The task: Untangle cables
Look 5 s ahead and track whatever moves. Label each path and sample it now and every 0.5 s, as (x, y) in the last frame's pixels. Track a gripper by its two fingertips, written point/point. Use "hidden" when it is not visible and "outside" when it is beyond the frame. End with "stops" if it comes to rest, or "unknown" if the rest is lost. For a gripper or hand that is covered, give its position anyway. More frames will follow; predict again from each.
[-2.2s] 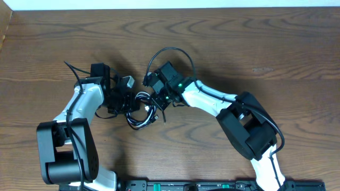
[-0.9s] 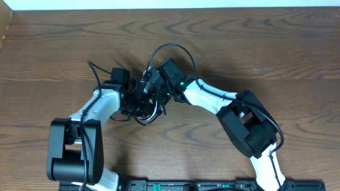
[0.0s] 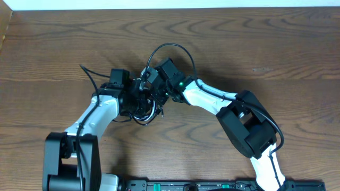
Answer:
robot's left gripper: (146, 108)/(150, 108) (144, 114)/(151, 112) (144, 114)/(152, 112) (145, 115)/(149, 113) (138, 109)/(144, 106) (144, 115)/(150, 114) (149, 115)/(151, 115) (146, 114)/(150, 113) (144, 112)/(150, 112) (143, 107)/(147, 107) (143, 109)/(149, 109)
robot's right gripper: (151, 93)/(151, 93) (151, 94)/(151, 94) (151, 94)/(151, 94) (151, 94)/(151, 94) (148, 96)/(152, 92) (152, 94)/(156, 91) (159, 90)/(163, 86) stops

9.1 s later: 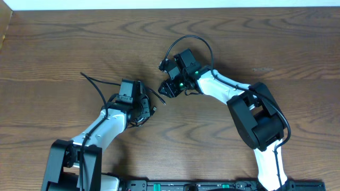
robot's left gripper: (143, 108)/(145, 108) (137, 109)/(141, 108) (134, 108)/(141, 106) (134, 104)/(140, 102) (133, 101)/(139, 99) (136, 105)/(141, 104) (141, 105)/(146, 105) (141, 106)/(146, 106) (127, 104)/(132, 103) stops
robot's right gripper: (159, 91)/(165, 87) (159, 91)/(165, 87) (159, 91)/(165, 87) (159, 91)/(165, 87) (159, 91)/(165, 87) (159, 91)/(165, 87) (159, 91)/(165, 87) (152, 92)/(160, 86) (138, 98)/(147, 90) (145, 100)/(149, 98) (151, 107)/(154, 105)

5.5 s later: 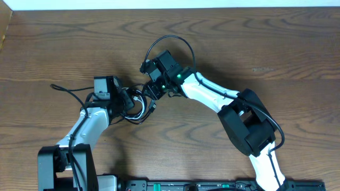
robot's left gripper: (127, 103)/(132, 100) (130, 103)/(134, 100) (132, 99)/(135, 97) (127, 104)/(131, 102) (133, 98)/(137, 96) (137, 103)/(140, 100) (130, 102)/(134, 100) (131, 98)/(134, 95) (136, 98)/(139, 96) (136, 99)/(137, 99) (134, 104)/(138, 102)
robot's right gripper: (143, 93)/(150, 87) (148, 90)/(153, 86) (155, 86)/(160, 82) stops

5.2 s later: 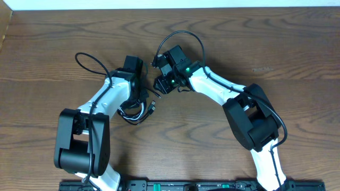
robot's left gripper: (135, 102)/(139, 100) (138, 102)/(141, 100) (140, 103)/(141, 103) (138, 105)/(139, 104) (142, 115)/(143, 115) (149, 123)/(151, 122) (148, 124)/(151, 124) (133, 104)/(135, 103) (129, 99)/(132, 98) (130, 99)/(132, 98) (125, 100)/(126, 99)
robot's right gripper: (155, 87)/(161, 82) (155, 87)/(161, 82) (155, 87)/(161, 82) (155, 87)/(161, 82) (149, 89)/(155, 85) (150, 88)/(156, 84) (150, 88)/(156, 83) (153, 86)/(153, 86) (150, 98)/(150, 98) (146, 101)/(146, 101) (146, 106)/(146, 106)

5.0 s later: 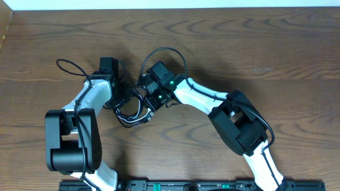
black cable: (132, 108) (132, 106) (131, 103) (131, 102) (131, 102) (138, 97) (144, 90) (146, 90) (146, 91) (144, 90) (141, 91)
white cable: (131, 107) (131, 104) (131, 101) (131, 99) (131, 99) (137, 96) (142, 92) (145, 90) (146, 89) (144, 88) (141, 89)
robot's left gripper: (125, 100)/(126, 99) (125, 99)/(126, 98) (131, 86)/(132, 85) (123, 81)/(128, 77) (107, 100)/(119, 94) (123, 98)/(124, 98) (129, 92)/(130, 91) (127, 87)/(135, 81) (126, 85)/(133, 79) (123, 85)/(131, 78) (124, 83)/(132, 77)
robot's right gripper: (146, 106)/(146, 106) (150, 109)/(150, 108) (149, 108)/(150, 108) (149, 107)/(149, 107) (149, 107)/(149, 107) (150, 106)/(150, 106) (152, 105)/(152, 105) (153, 105)/(154, 104) (153, 101)/(156, 100) (153, 90)/(156, 89) (149, 83)/(153, 81)

